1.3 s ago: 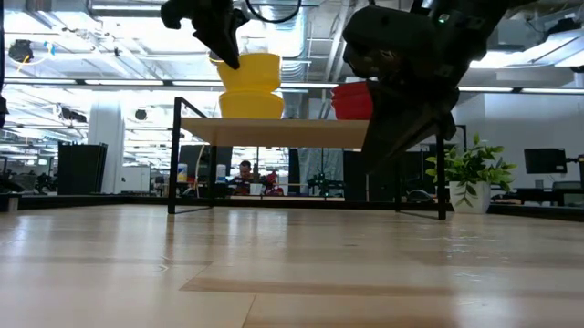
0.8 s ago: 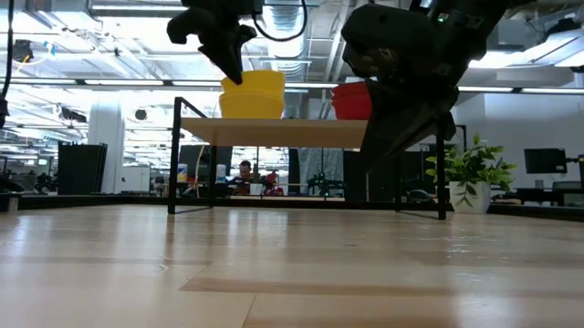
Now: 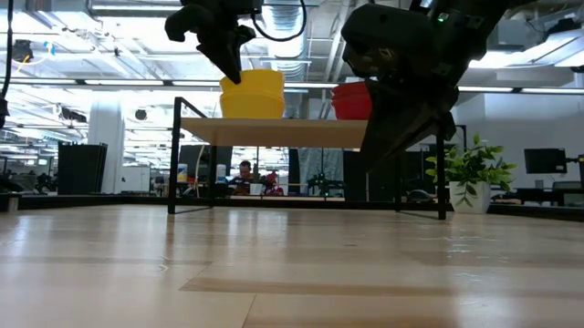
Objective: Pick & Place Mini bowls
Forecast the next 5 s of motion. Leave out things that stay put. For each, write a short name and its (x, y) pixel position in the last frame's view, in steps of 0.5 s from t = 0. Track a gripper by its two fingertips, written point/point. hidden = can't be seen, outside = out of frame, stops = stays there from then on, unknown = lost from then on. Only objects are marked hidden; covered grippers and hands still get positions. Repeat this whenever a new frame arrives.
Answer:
yellow mini bowl: (252, 88) (251, 96) (253, 97) stops
robot's left gripper: (237, 83)/(236, 83) (238, 83)/(234, 84) (238, 83)/(233, 84) (236, 58)/(231, 59) (231, 87)/(227, 88) (236, 63)/(233, 64) (197, 14)/(195, 3) outside (163, 25)/(160, 12) (160, 78)/(158, 66) (160, 80)/(157, 68)
robot's right gripper: (360, 171)/(360, 171) (360, 171)/(360, 171) (360, 171)/(360, 171) (361, 171)/(361, 171) (358, 169)/(358, 169) (356, 168)/(356, 168) (352, 72)/(352, 72) outside outside outside outside

